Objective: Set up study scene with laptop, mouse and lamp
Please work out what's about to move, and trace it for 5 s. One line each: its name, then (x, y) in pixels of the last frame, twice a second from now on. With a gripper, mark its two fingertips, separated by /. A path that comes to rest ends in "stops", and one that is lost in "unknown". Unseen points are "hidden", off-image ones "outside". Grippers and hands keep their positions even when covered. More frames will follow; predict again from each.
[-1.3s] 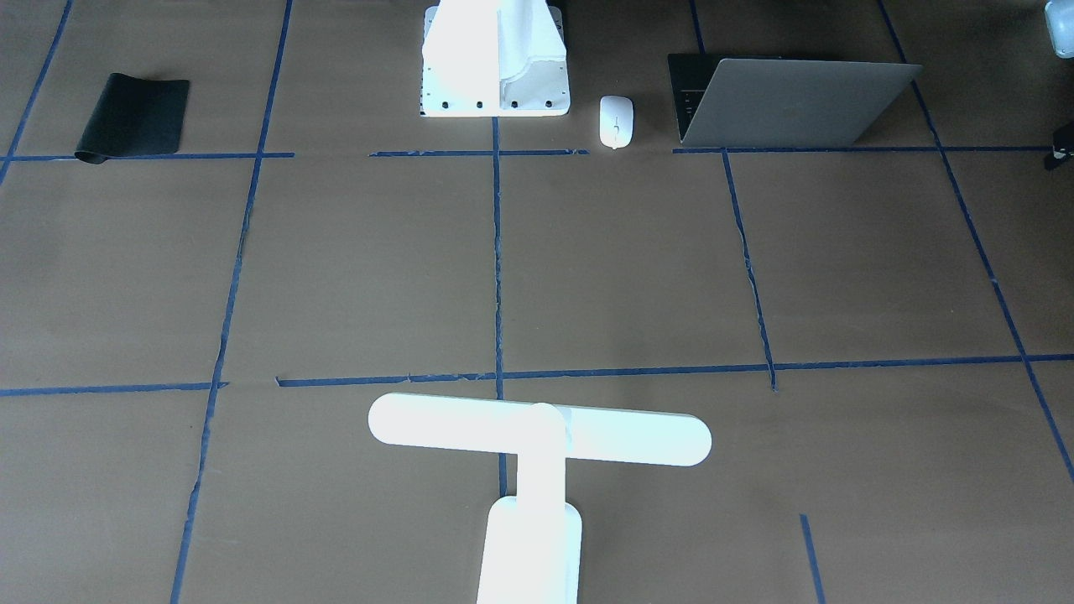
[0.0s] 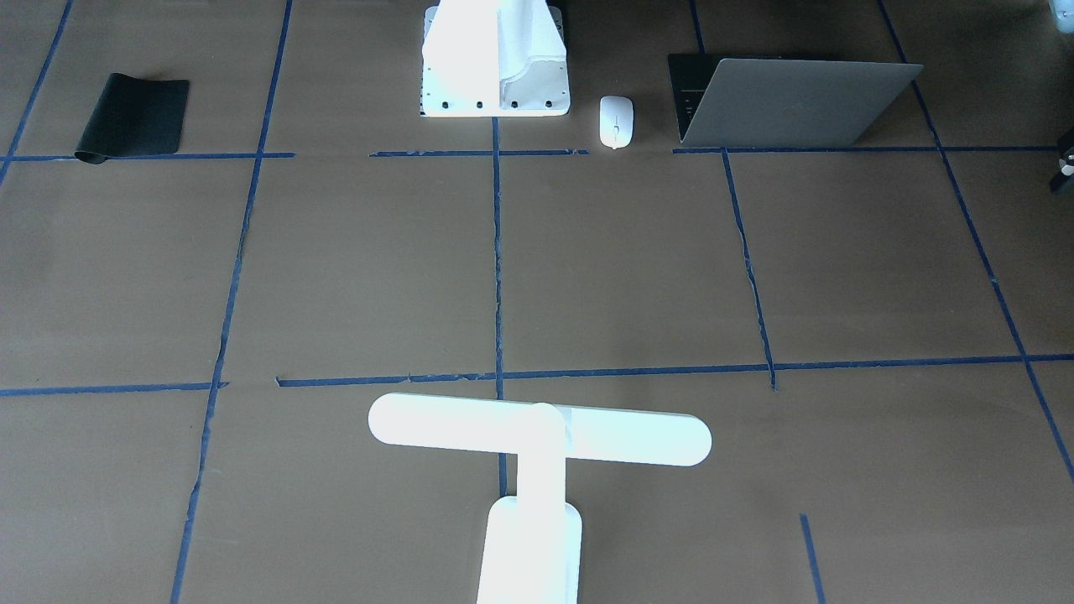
grey laptop: (785, 101) (785, 101) (785, 101) (785, 101) (785, 101) (785, 101) (783, 98) (781, 95) (779, 98) (780, 116) (780, 134)
robot's left gripper: outside/(1053, 190) (1003, 198)/(927, 157) (900, 151)/(844, 100) (892, 125)/(860, 70) (861, 116)/(846, 62) (836, 110)/(826, 56) (829, 103)/(822, 56) (823, 100)/(819, 65) (815, 84)/(815, 81) (813, 92)/(812, 89) (830, 113)/(830, 109)

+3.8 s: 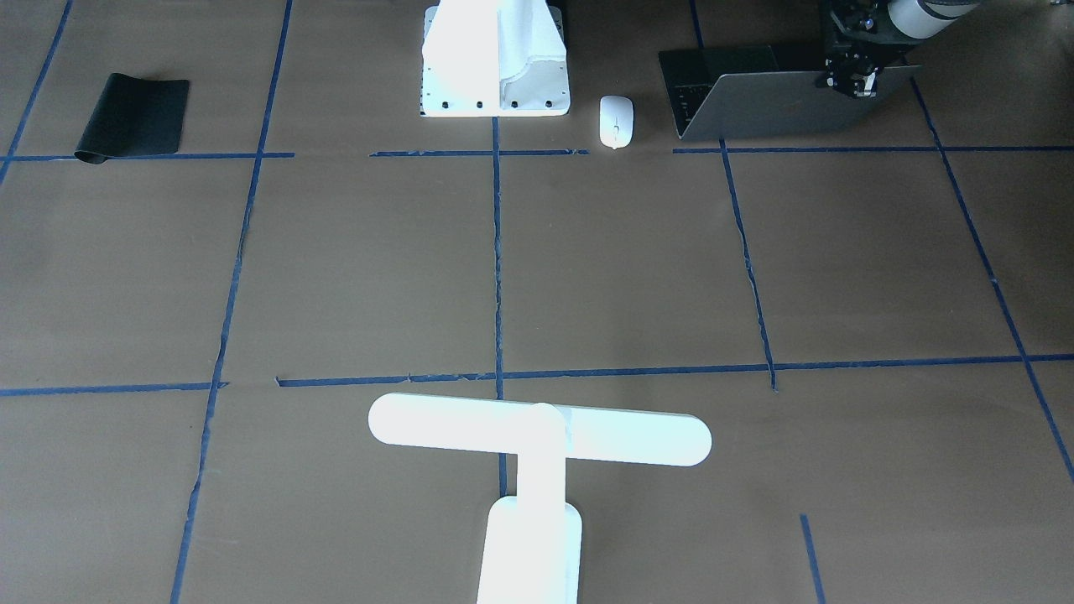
grey laptop: (779, 92) (779, 110) (780, 128) (779, 161) (777, 201) (739, 263) (694, 310) (635, 328) (577, 346) (557, 352) (557, 352)
robot's left gripper: (817, 85)/(817, 81) (810, 87)/(810, 84) (827, 104)/(826, 101) (830, 132)/(829, 129) (827, 182)/(826, 179) (798, 244)/(797, 241) (723, 307)/(722, 304) (627, 349)/(625, 344) (575, 373)/(574, 367) (574, 387)/(568, 350) (594, 392)/(584, 331)

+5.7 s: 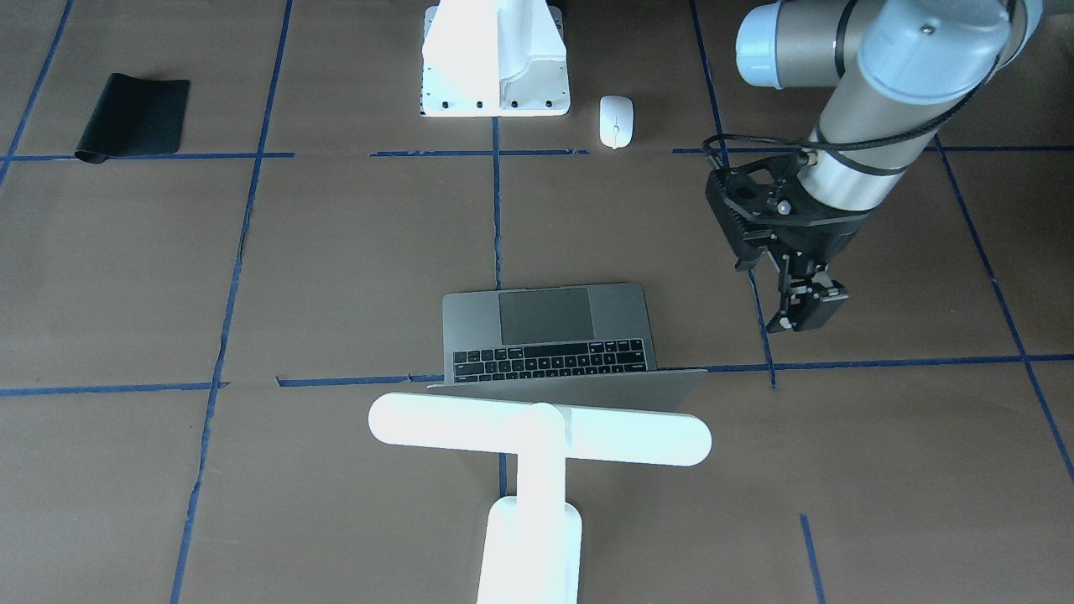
black mouse pad: (134, 117) (134, 117) (134, 117) (134, 117) (134, 117) (134, 117) (134, 117) (135, 117) (135, 117) (145, 128) (171, 160)
robot's left gripper: (770, 330)/(743, 275) (903, 275)/(853, 221) (1038, 223)/(972, 185) outside/(1026, 157) outside/(1029, 152) stops
robot's right gripper: outside outside outside outside (32, 135)/outside (100, 148)/(46, 158) (98, 129)/(45, 138) (100, 136)/(51, 145) (105, 138)/(73, 145) (88, 134)/(87, 134) (112, 142)/(111, 143)

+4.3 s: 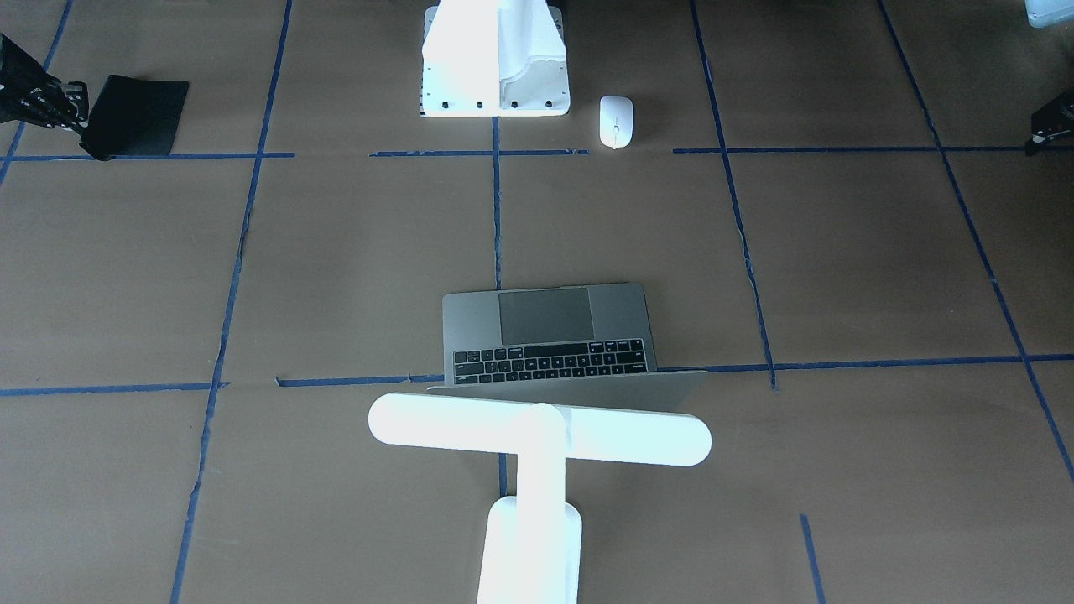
black mouse pad: (136, 117) (162, 149) (189, 181) (215, 213) (263, 256) (311, 299) (359, 342) (358, 348) stops
robot's left gripper: outside/(1028, 150) outside/(1028, 150) outside/(1029, 150) outside/(1029, 151) outside/(1028, 151) outside/(1028, 151) outside/(1026, 151) outside/(1025, 150) outside/(1025, 151) outside/(1009, 152) (1007, 190)/(937, 170)
robot's right gripper: (94, 135)/(84, 138) (101, 134)/(100, 134) (133, 170)/(132, 170) (180, 223)/(179, 223) (249, 272)/(248, 272) (306, 326)/(305, 326) (317, 359)/(316, 359) (314, 378)/(312, 378) (314, 376)/(271, 376) (267, 345)/(200, 352) (153, 296)/(81, 313)

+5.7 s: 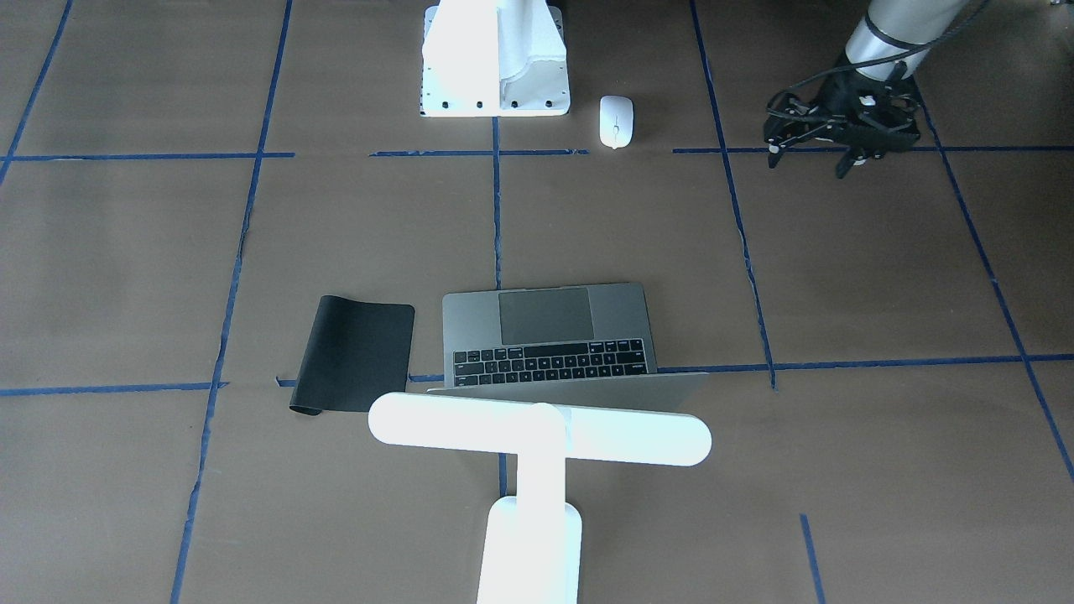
white computer mouse: (616, 121) (616, 121) (616, 121) (616, 121) (616, 121) (614, 120) (612, 118) (610, 121) (609, 134) (574, 167) (503, 227)
robot's left gripper: (834, 175)/(772, 166) (728, 147)/(673, 142) (663, 109)/(612, 101) (646, 105)/(598, 97) (637, 114)/(589, 107) (636, 117)/(591, 111) (626, 118)/(595, 113) (625, 115)/(593, 110) (630, 127)/(595, 121) (592, 156)/(555, 151) (527, 217)/(487, 215)

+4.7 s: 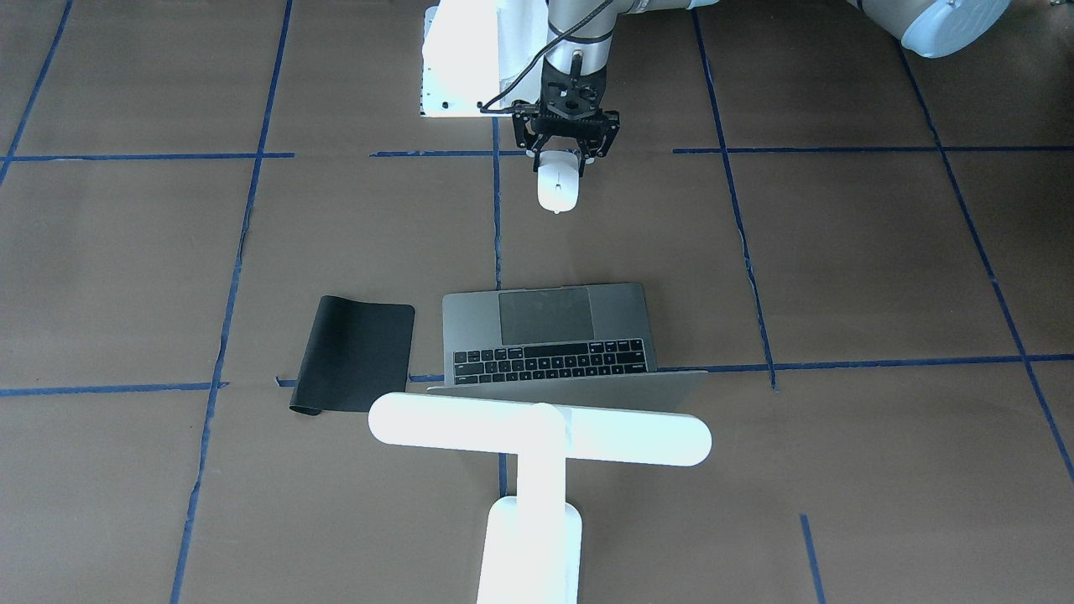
white computer mouse: (557, 181) (475, 250) (407, 304) (361, 332) (348, 322) (334, 312) stops
robot's left gripper: (575, 175)/(537, 171) (502, 238)/(461, 238) (417, 298)/(376, 300) (375, 326)/(333, 331) (357, 314)/(317, 321) (351, 294)/(295, 301) (344, 300)/(276, 306) (388, 295)/(319, 296) (524, 280)/(460, 263) (710, 276)/(649, 245) (919, 249)/(852, 218)

